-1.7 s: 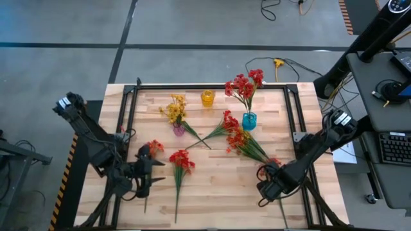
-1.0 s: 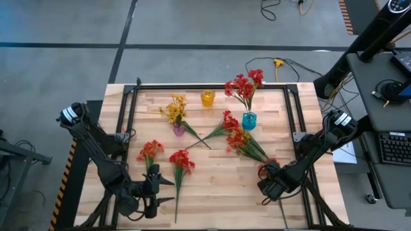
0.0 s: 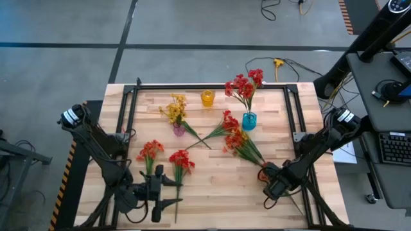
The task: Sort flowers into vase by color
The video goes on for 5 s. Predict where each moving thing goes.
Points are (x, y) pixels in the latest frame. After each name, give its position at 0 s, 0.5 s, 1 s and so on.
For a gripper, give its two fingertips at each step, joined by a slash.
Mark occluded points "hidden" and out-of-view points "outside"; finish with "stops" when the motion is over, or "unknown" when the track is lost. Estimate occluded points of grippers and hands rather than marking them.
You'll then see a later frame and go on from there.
orange flower bunch: (277, 184) (271, 176) (263, 172) (255, 163) (247, 151) (240, 139) (226, 122) (210, 104) (202, 86) (202, 72) (203, 69)
robot's left gripper: (182, 186)/(182, 199) (186, 171)/(189, 184) (192, 164)/(196, 176) (195, 168)/(196, 181) (188, 161)/(189, 175) (183, 153)/(184, 166) (175, 141)/(177, 155) (168, 147)/(166, 160) (161, 142)/(160, 155) stops
robot's right gripper: (277, 184)/(277, 184) (271, 176)/(271, 176) (259, 170)/(259, 170) (247, 170)/(247, 170) (237, 161)/(237, 161) (227, 134)/(227, 133) (212, 119)/(212, 119) (202, 98)/(203, 98) (197, 80)/(197, 80) (200, 68)/(201, 68) (201, 68)/(201, 67)

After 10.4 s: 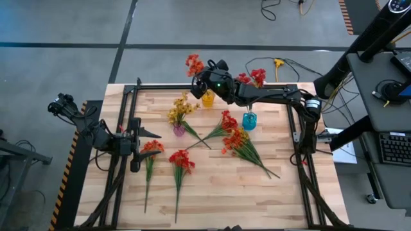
robot's left gripper: (161, 139)/(161, 151) (161, 139)/(161, 152) (161, 139)/(161, 152) (161, 139)/(161, 152) (166, 143)/(166, 156) (178, 166)/(176, 180) (191, 201)/(187, 215) (196, 207)/(192, 221) (196, 201)/(194, 215) (187, 193)/(188, 205) (164, 186)/(169, 196)
robot's right gripper: (196, 74)/(201, 68) (197, 76)/(203, 69) (197, 76)/(204, 68) (197, 80)/(203, 71) (207, 109)/(211, 98) (219, 142)/(221, 132) (225, 159)/(227, 149) (231, 158)/(234, 148) (232, 159)/(235, 149) (232, 159)/(235, 149) (231, 155)/(234, 146)

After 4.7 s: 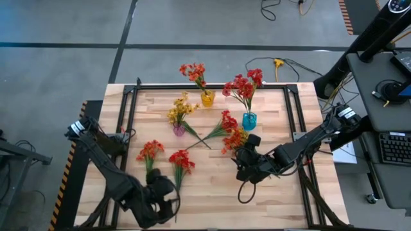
robot's left gripper: (174, 188)/(177, 199) (161, 183)/(167, 193) (158, 173)/(164, 182) (159, 170)/(165, 177) (168, 170)/(172, 179) (175, 165)/(179, 175) (192, 155)/(196, 164) (197, 148)/(200, 157) (196, 143)/(199, 150) (193, 142)/(196, 148) (196, 144)/(199, 149)
robot's right gripper: (232, 157)/(235, 148) (231, 155)/(234, 146) (230, 150)/(234, 141) (235, 154)/(238, 146) (242, 159)/(245, 151) (242, 160)/(245, 152) (241, 158)/(244, 150) stops

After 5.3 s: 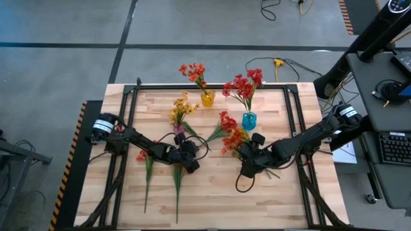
red flower bunch: (220, 130) (223, 131) (225, 132) (226, 135) (226, 142) (224, 147) (229, 148) (233, 148) (232, 149) (238, 145) (259, 126)
robot's left gripper: (197, 147)/(198, 148) (198, 146)/(198, 146) (196, 148)/(196, 148) (193, 154)/(193, 154) (189, 156)/(189, 156) (193, 162)/(193, 162) (199, 163)/(199, 163) (203, 162)/(203, 162) (200, 156)/(203, 164) (192, 155)/(195, 166) (190, 158)/(193, 168)
robot's right gripper: (239, 158)/(242, 149) (239, 158)/(242, 149) (239, 157)/(241, 148) (227, 165)/(228, 155) (225, 167)/(225, 157) (216, 166)/(217, 154) (212, 168)/(212, 153) (210, 165)/(210, 155) (210, 160)/(210, 160) (219, 149)/(219, 149) (243, 130)/(243, 130)

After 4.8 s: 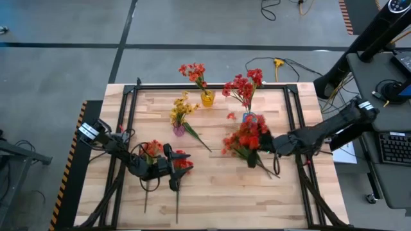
red flower bunch: (249, 136) (268, 116) (268, 106) (265, 104) (265, 103) (264, 104) (262, 104) (261, 104) (261, 104) (260, 105) (258, 107)
robot's right gripper: (235, 138)/(235, 137) (255, 113)/(255, 113) (256, 106)/(256, 105) (254, 107)/(255, 106) (254, 105)/(254, 105) (254, 104)/(254, 104) (253, 105)/(253, 105) (253, 106)/(253, 105) (253, 106)/(253, 105) (251, 107)/(255, 104) (250, 109)/(257, 102)

